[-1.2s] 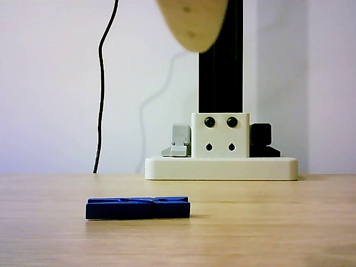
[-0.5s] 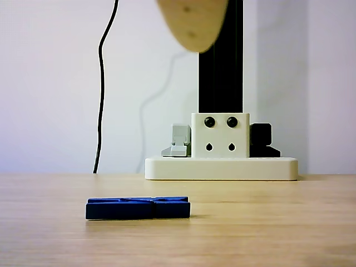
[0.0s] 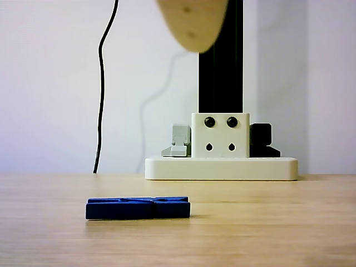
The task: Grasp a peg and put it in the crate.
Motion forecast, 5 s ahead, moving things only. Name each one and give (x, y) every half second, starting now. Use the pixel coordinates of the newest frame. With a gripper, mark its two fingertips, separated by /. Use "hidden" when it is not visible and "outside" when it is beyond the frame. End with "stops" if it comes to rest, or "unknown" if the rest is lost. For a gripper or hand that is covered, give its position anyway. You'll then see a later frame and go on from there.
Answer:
blue clothes peg: (138, 208) (140, 208) (179, 207) (203, 206) (203, 206) (205, 209) (207, 78) (205, 9) (205, 23) (205, 66) (201, 122)
white robot gripper: (198, 51)/(197, 45) (204, 155)/(202, 137) (202, 151)/(200, 129) (200, 162)/(199, 140) (200, 197)/(199, 180) (201, 219)/(202, 212) (219, 87)/(197, 78) outside (220, 39)/(192, 26) (220, 78)/(192, 66) (219, 106)/(171, 89)

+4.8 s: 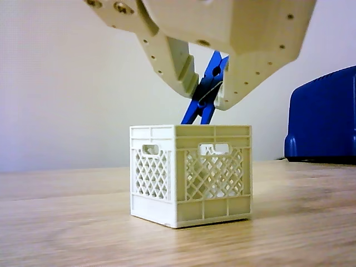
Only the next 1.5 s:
blue clothes peg: (206, 95) (195, 164) (220, 165) hidden
white robot gripper: (220, 108)/(192, 96) (219, 103)/(139, 77) (219, 34)/(206, 27) outside

